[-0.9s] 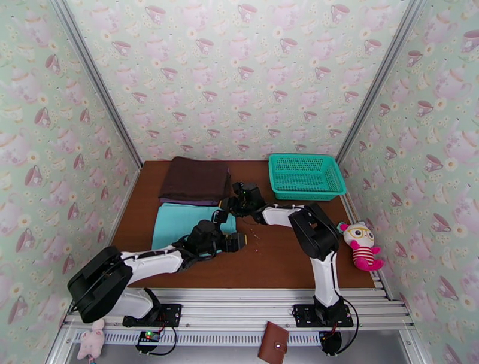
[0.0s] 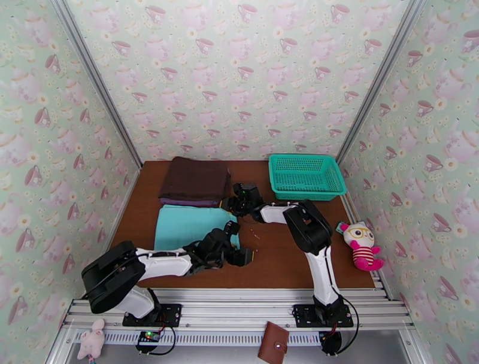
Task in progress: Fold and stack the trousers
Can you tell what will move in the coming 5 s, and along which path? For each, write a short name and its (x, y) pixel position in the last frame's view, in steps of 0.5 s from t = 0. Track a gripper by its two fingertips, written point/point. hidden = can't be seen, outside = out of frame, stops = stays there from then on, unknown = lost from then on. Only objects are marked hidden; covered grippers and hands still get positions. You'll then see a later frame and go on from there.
turquoise trousers: (196, 232) (196, 232) (196, 233) (195, 233) (195, 234) (196, 234) (196, 234) (195, 233) (209, 231) (224, 230) (237, 213)
left gripper: (251, 253)/(251, 257) (248, 252)/(248, 256) (218, 232)/(219, 235) (189, 211)/(190, 214) (173, 206)/(175, 208) (169, 223)/(172, 226) (167, 229)/(170, 231) (164, 215)/(166, 217) (183, 211)/(185, 213) (204, 206)/(206, 209) (225, 188)/(226, 191)
right gripper: (220, 207)/(221, 204) (220, 204)/(221, 201) (218, 216)/(218, 213) (215, 228)/(215, 225) (215, 235)/(215, 232) (217, 237)/(217, 234) (221, 236)/(221, 233) (228, 231)/(228, 228) (242, 228)/(243, 224) (258, 223)/(259, 220) (270, 224)/(268, 217)

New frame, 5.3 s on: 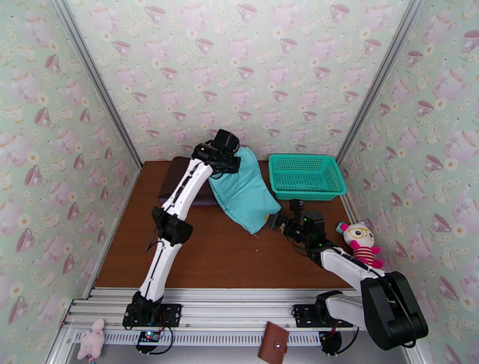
turquoise trousers: (243, 191) (235, 179) (226, 172) (215, 171) (203, 174) (196, 176) stops
left gripper: (238, 164)/(239, 167) (230, 156)/(231, 159) (219, 149)/(220, 152) (204, 154)/(205, 156) (185, 165)/(187, 167) (175, 170)/(177, 172) (167, 167)/(170, 171) (156, 212)/(171, 209) (143, 222)/(170, 215) (147, 212)/(176, 208) (149, 210)/(178, 206)
right gripper: (274, 229)/(267, 217) (277, 233)/(263, 221) (275, 235)/(260, 220) (271, 234)/(257, 220) (267, 232)/(255, 219) (262, 232)/(251, 220) (267, 228)/(251, 218) (278, 212)/(294, 209) (294, 218)/(324, 218) (295, 214)/(326, 216) (295, 202)/(324, 204)

